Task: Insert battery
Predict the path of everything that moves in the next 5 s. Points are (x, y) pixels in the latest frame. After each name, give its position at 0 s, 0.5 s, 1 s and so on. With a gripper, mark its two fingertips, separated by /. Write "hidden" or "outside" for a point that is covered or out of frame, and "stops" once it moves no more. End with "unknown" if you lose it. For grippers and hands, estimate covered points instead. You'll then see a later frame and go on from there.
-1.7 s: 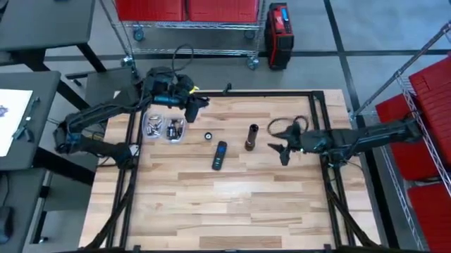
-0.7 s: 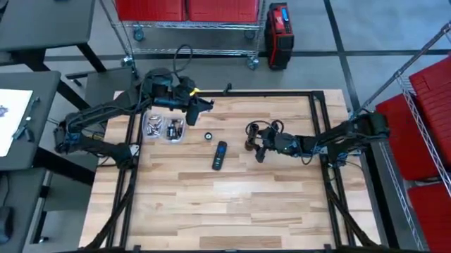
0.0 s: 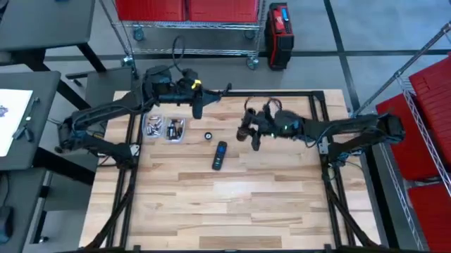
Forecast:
black flashlight body: (245, 125) (237, 126) (234, 127) (239, 131) (244, 137) stops
silver battery: (221, 93) (227, 96) (228, 98) (217, 104) (209, 110) (209, 111) (212, 116) (224, 141) (259, 161) (280, 163) (288, 162)
left gripper: (221, 98)/(222, 93) (227, 100)/(228, 95) (228, 103)/(229, 98) (218, 109)/(220, 105) (209, 115)/(211, 110) (209, 116)/(211, 111) (209, 115)/(210, 112) (208, 114)/(208, 112) (207, 121)/(206, 116) stops
right gripper: (238, 129)/(242, 122) (230, 129)/(234, 122) (226, 130)/(230, 123) (232, 135)/(236, 126) (237, 140)/(240, 129) (236, 142)/(241, 129) (236, 139)/(241, 125) (239, 127)/(244, 113) (258, 147)/(262, 133) (276, 161)/(278, 151) (284, 164)/(287, 156)

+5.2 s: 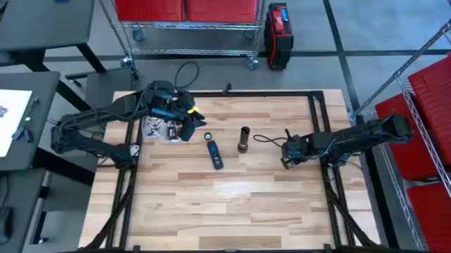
silver battery: (289, 162) (290, 157) (289, 154) (289, 154) (280, 146) (265, 132) (256, 117) (247, 113) (241, 114) stops
left gripper: (207, 124)/(206, 117) (207, 124)/(206, 117) (207, 124)/(206, 117) (207, 124)/(206, 117) (208, 123)/(206, 117) (210, 120)/(208, 114) (223, 116)/(222, 110) (243, 124)/(242, 116) (248, 125)/(245, 115) (247, 119)/(246, 112) (246, 116)/(247, 110)
right gripper: (286, 166)/(288, 157) (287, 159)/(289, 153) (287, 156)/(288, 152) (287, 156)/(288, 152) (278, 147)/(279, 143) (263, 131)/(263, 127) (255, 115)/(255, 111) (246, 110)/(247, 106) (243, 112)/(244, 108) (248, 111)/(248, 107) (249, 111)/(249, 107)

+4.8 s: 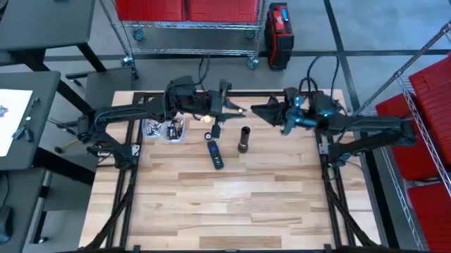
silver battery: (240, 111) (241, 111) (241, 112) (241, 112) (241, 112) (240, 110) (241, 111) (243, 113) (244, 114) (244, 114) (249, 108)
left gripper: (246, 116)/(247, 110) (245, 116)/(247, 110) (244, 115)/(248, 109) (244, 115)/(248, 108) (243, 115)/(247, 108) (242, 114)/(246, 106) (243, 114)/(247, 108) (246, 114)/(248, 110) (247, 113)/(249, 110) (245, 105)/(246, 99) (239, 97)/(240, 88)
right gripper: (251, 110)/(251, 106) (247, 112)/(247, 108) (243, 114)/(243, 110) (239, 116)/(240, 112) (238, 116)/(239, 112) (237, 116)/(237, 111) (236, 118)/(237, 114) (236, 122)/(237, 118) (236, 123)/(237, 119) (238, 123)/(238, 120) (243, 117)/(244, 113)

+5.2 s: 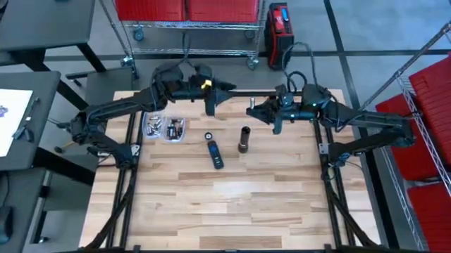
silver battery: (252, 104) (247, 105) (246, 104) (247, 103) (247, 108) (243, 117) (245, 122) (246, 124) stops
left gripper: (235, 95)/(237, 86) (242, 105)/(243, 97) (246, 107)/(246, 100) (248, 106)/(249, 101) (249, 112)/(250, 107) (246, 121)/(246, 116) (248, 125)/(248, 120) (249, 128)/(249, 123) stops
right gripper: (246, 113)/(247, 109) (241, 112)/(243, 108) (240, 112)/(242, 108) (240, 112)/(242, 108) (262, 122)/(263, 112) (264, 142)/(266, 131) stops

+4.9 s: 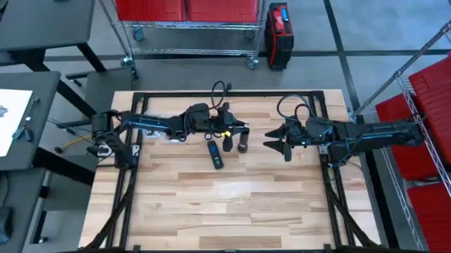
silver battery: (246, 127) (246, 128) (245, 129) (245, 128) (245, 128) (245, 128) (245, 128) (245, 128) (235, 136) (223, 130) (219, 122)
left gripper: (249, 130)/(249, 124) (249, 131)/(248, 126) (247, 132)/(248, 124) (248, 130)/(249, 122) (246, 131)/(247, 123) (245, 131)/(245, 124) (245, 131)/(245, 124) (236, 134)/(236, 125) (235, 134)/(235, 126) (221, 130)/(224, 122) (214, 126)/(219, 118)
right gripper: (263, 144)/(264, 134) (263, 144)/(264, 134) (263, 144)/(264, 134) (263, 144)/(264, 134) (263, 144)/(264, 134) (263, 144)/(264, 134) (260, 141)/(262, 131) (251, 131)/(252, 127) (247, 127)/(248, 125) (252, 123)/(253, 120) (263, 119)/(266, 113)

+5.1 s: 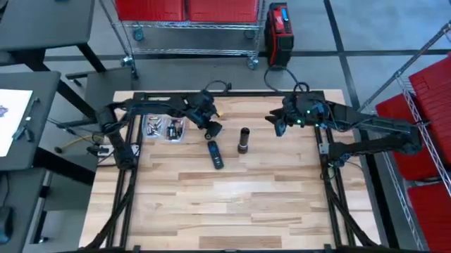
silver battery: (218, 121) (220, 121) (222, 121) (224, 122) (227, 118) (228, 118) (225, 115) (232, 103) (245, 97) (245, 96) (248, 101)
left gripper: (214, 125)/(218, 117) (215, 125)/(221, 118) (217, 125)/(223, 118) (219, 125)/(225, 119) (223, 121)/(229, 116) (225, 121)/(231, 117) (223, 118)/(227, 114) (229, 106)/(232, 101) (243, 103)/(246, 94) (244, 102)/(246, 94) (241, 105)/(241, 97)
right gripper: (265, 118)/(269, 112) (265, 120)/(270, 114) (266, 122)/(271, 116) (266, 124)/(271, 118) (265, 129)/(270, 124) (265, 132)/(270, 126) (264, 130)/(269, 124) (259, 116)/(262, 109) (245, 99)/(247, 92) (243, 100)/(246, 93) (248, 101)/(250, 96)

